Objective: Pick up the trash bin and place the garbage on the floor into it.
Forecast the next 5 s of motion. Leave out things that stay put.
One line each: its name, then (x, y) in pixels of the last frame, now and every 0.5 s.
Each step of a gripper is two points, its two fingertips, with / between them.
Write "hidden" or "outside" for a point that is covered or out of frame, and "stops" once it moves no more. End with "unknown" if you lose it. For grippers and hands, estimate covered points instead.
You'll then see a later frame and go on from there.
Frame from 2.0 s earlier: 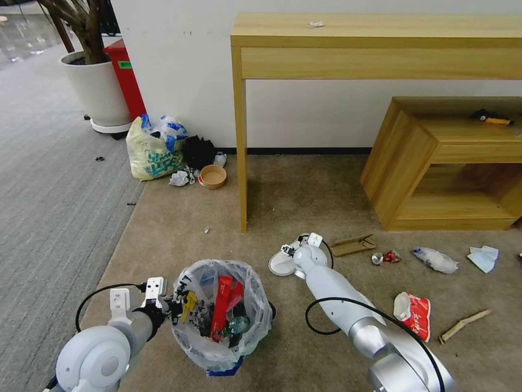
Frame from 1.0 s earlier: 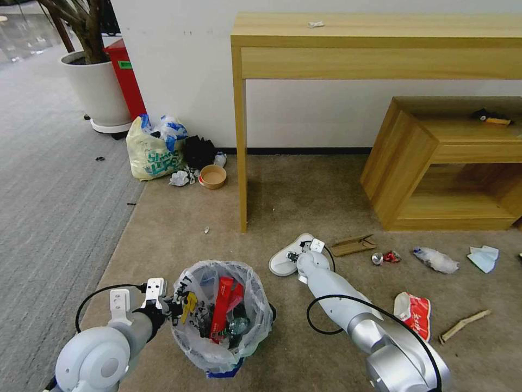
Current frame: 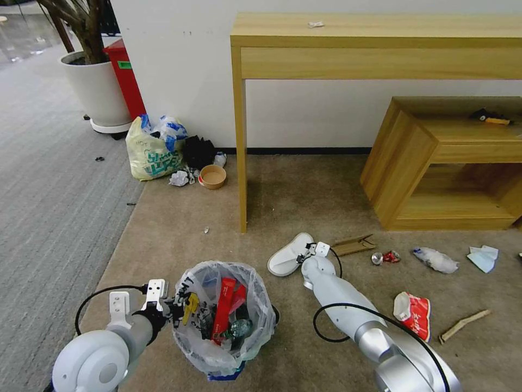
white slipper: (290, 255) (290, 255) (290, 255) (291, 254) (292, 252) (295, 246) (299, 235) (304, 224) (306, 192) (258, 172) (213, 224)
robot's left gripper: (189, 296)/(189, 296) (188, 296)/(188, 296) (189, 296)/(189, 296) (188, 296)/(188, 296) (190, 295)/(190, 295) (192, 294)/(192, 294) (194, 295)/(194, 295) (194, 296)/(194, 296) (191, 297)/(191, 297) (193, 288)/(193, 288) (196, 286)/(196, 286)
robot's right gripper: (305, 259)/(305, 259) (304, 261)/(301, 260) (294, 269)/(279, 261) (299, 275)/(277, 263) (302, 268)/(283, 261) (295, 264)/(288, 262) (297, 257)/(297, 257) (307, 242)/(307, 242) (320, 210)/(320, 210) (270, 202)/(270, 203) (240, 262)/(240, 262)

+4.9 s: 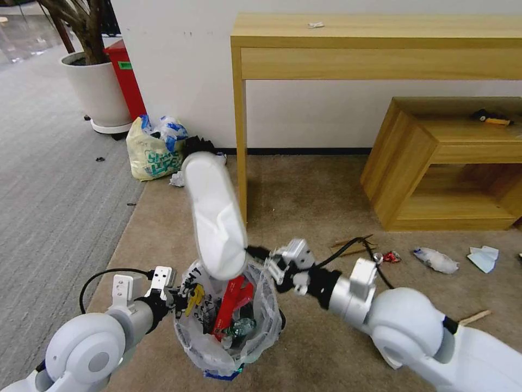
trash bin with plastic liner: (228, 316) (229, 316) (230, 314) (229, 315) (228, 318) (228, 321) (228, 321) (229, 321) (230, 321) (229, 324) (230, 328)
white slipper: (215, 216) (206, 254) (221, 293) (218, 295) (218, 297) (218, 301) (219, 301) (220, 301) (221, 300) (221, 303) (224, 307)
white slipper: (374, 328) (374, 328) (374, 328) (374, 328) (374, 328) (374, 328) (374, 328) (373, 323) (371, 305) (337, 233) (263, 228)
robot's left gripper: (195, 287)/(195, 287) (197, 285)/(197, 285) (197, 285)/(197, 285) (193, 288)/(194, 288) (193, 291)/(193, 291) (194, 294)/(194, 294) (194, 293)/(194, 293) (195, 293)/(195, 293) (196, 292)/(196, 292) (195, 293)/(195, 293) (197, 300)/(197, 300)
robot's right gripper: (244, 254)/(244, 254) (239, 278)/(239, 278) (252, 267)/(238, 284) (304, 234)/(273, 252) (367, 281)/(340, 293) (379, 318)/(353, 329) (373, 312)/(350, 321) (373, 310)/(363, 313) (372, 294)/(371, 294) (346, 221)/(345, 222) (244, 201)/(243, 201)

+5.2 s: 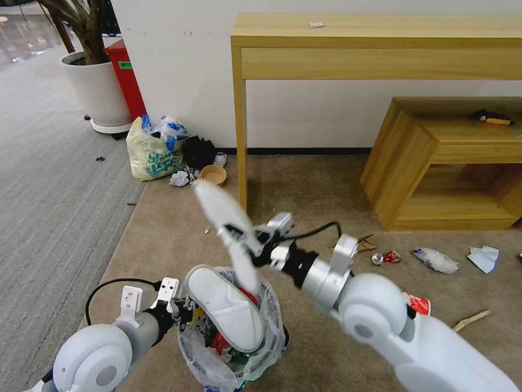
trash bin with plastic liner: (231, 329) (231, 327) (228, 326) (225, 323) (220, 317) (220, 317) (220, 317) (220, 318) (222, 317) stops
white slipper: (226, 309) (226, 307) (222, 305) (222, 305) (216, 300) stops
white slipper: (229, 238) (214, 275) (206, 292) (208, 294) (214, 301) (224, 292) (229, 288) (233, 287) stops
robot's left gripper: (199, 299)/(199, 299) (199, 295)/(199, 295) (196, 290)/(197, 290) (194, 291)/(194, 291) (190, 286)/(190, 286) (188, 285)/(188, 285) (188, 285)/(188, 285) (189, 287)/(189, 287) stops
robot's right gripper: (224, 224)/(223, 224) (207, 264)/(206, 265) (198, 284)/(197, 285) (201, 283)/(200, 284) (209, 292)/(208, 294) (223, 287)/(213, 299) (247, 265)/(220, 291) (250, 272)/(220, 303) (270, 253)/(238, 280) (346, 238)/(310, 251) (369, 257)/(330, 266)

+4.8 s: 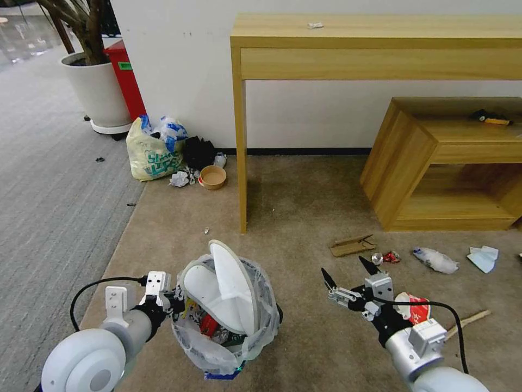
trash bin with plastic liner: (226, 317) (223, 318) (227, 322) (227, 326) (225, 330) (223, 332) (223, 331) (226, 331) (223, 318) (220, 305) (217, 292)
white slipper: (219, 299) (216, 301) (220, 305) (220, 310) (219, 315) (218, 318) (218, 317) (220, 316) (218, 302) (215, 289) (212, 275)
white slipper: (235, 286) (233, 290) (239, 294) (238, 299) (237, 304) (236, 308) (236, 306) (238, 306) (234, 293) (229, 280) (225, 266)
red and white paper bag: (413, 316) (403, 317) (358, 318) (359, 318) (360, 318) (360, 318) (364, 318) (366, 318) (315, 288) (265, 258) (214, 228)
wooden stick: (464, 325) (454, 326) (410, 326) stops
robot's left gripper: (190, 287)/(190, 287) (188, 288)/(188, 288) (192, 291)/(192, 291) (193, 296)/(193, 296) (190, 300)/(190, 300) (190, 302)/(190, 302) (190, 301)/(190, 301) (193, 300)/(193, 300) (191, 292)/(191, 292) (181, 276)/(181, 276) (188, 263)/(189, 263)
robot's right gripper: (362, 258)/(324, 269) (373, 259)/(333, 267) (384, 271)/(345, 275) (403, 316)/(368, 308) (388, 311)/(359, 301) (366, 304)/(352, 298) (362, 304)/(361, 304) (365, 302)/(365, 302) (360, 260)/(360, 260) (292, 200)/(292, 200) (203, 221)/(202, 221)

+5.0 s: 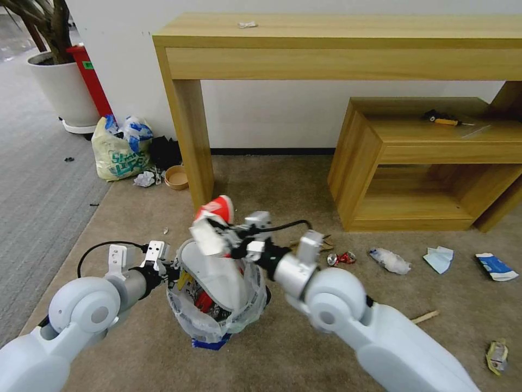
trash bin with plastic liner: (217, 292) (216, 294) (214, 295) (213, 294) (211, 293) (209, 296) (208, 301) (211, 303) (215, 306) (218, 309) (218, 310)
white slipper: (212, 275) (212, 281) (211, 286) (209, 284) (208, 284) (204, 286) (201, 289) (204, 291) (207, 293) stops
white slipper: (225, 266) (221, 277) (216, 285) (214, 283) (209, 283) (204, 285) (201, 288) (205, 290) (208, 292) stops
red and white paper bag: (214, 228) (206, 251) (201, 267) (203, 270) (213, 282) (219, 297) (221, 303) (224, 307) (227, 312) (230, 316) (230, 317)
wooden stick: (410, 326) (410, 326) (410, 326) (410, 326) (410, 326) (410, 326) (410, 326) (387, 326) (364, 326) (346, 327) (344, 327)
robot's left gripper: (188, 263)/(189, 263) (188, 263)/(188, 263) (186, 263)/(186, 263) (183, 267)/(184, 267) (184, 264)/(184, 264) (180, 268)/(180, 268) (177, 274)/(178, 274) (180, 275)/(180, 275) (184, 278)/(184, 278) (187, 279)/(187, 279) (188, 282)/(188, 282)
robot's right gripper: (203, 221)/(202, 221) (190, 253)/(190, 253) (193, 265)/(193, 265) (197, 262)/(197, 262) (205, 270)/(205, 270) (220, 257)/(202, 260) (292, 223)/(260, 233) (344, 241)/(311, 249) (351, 252)/(318, 258) (373, 300)/(340, 295) (364, 340)/(336, 323)

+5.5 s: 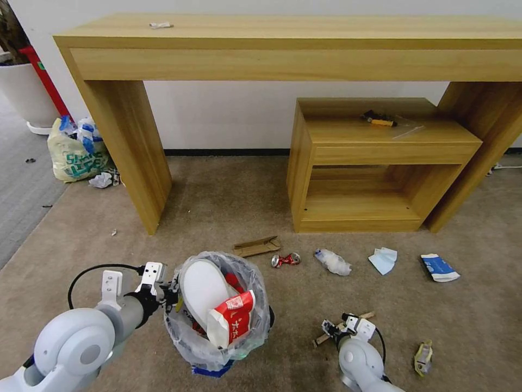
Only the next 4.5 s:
trash bin with plastic liner: (218, 312) (210, 304) (210, 303) (211, 305) (212, 304) (214, 297) (215, 292) (213, 292) (211, 293) (209, 293)
white slipper: (209, 298) (201, 292) (201, 291) (203, 292) (204, 291) (206, 285) (207, 280) (205, 280) (203, 280) (201, 281)
white slipper: (210, 297) (202, 291) (202, 290) (204, 291) (205, 290) (207, 284) (208, 279) (206, 279) (203, 280) (201, 280)
red and white paper bag: (230, 318) (223, 309) (223, 309) (224, 311) (225, 310) (226, 304) (227, 299) (225, 298) (223, 298) (220, 297)
wooden stick: (343, 327) (341, 327) (343, 327) (325, 252) (296, 208) (250, 209) (215, 213) (221, 231) (229, 244) (237, 249)
robot's left gripper: (186, 282)/(186, 282) (179, 276)/(179, 276) (179, 275)/(179, 275) (182, 276)/(182, 276) (179, 273)/(179, 273) (183, 265)/(183, 265) (186, 263)/(186, 263) (185, 264)/(185, 264) (179, 265)/(179, 265) (179, 268)/(179, 268)
robot's right gripper: (347, 335)/(327, 321) (342, 332)/(331, 324) (340, 330)/(340, 330) (337, 263)/(336, 263) (276, 193)/(275, 193) (225, 206)/(225, 206) (215, 225)/(215, 225) (229, 237)/(219, 245) (251, 232)/(225, 250) (253, 231)/(224, 253)

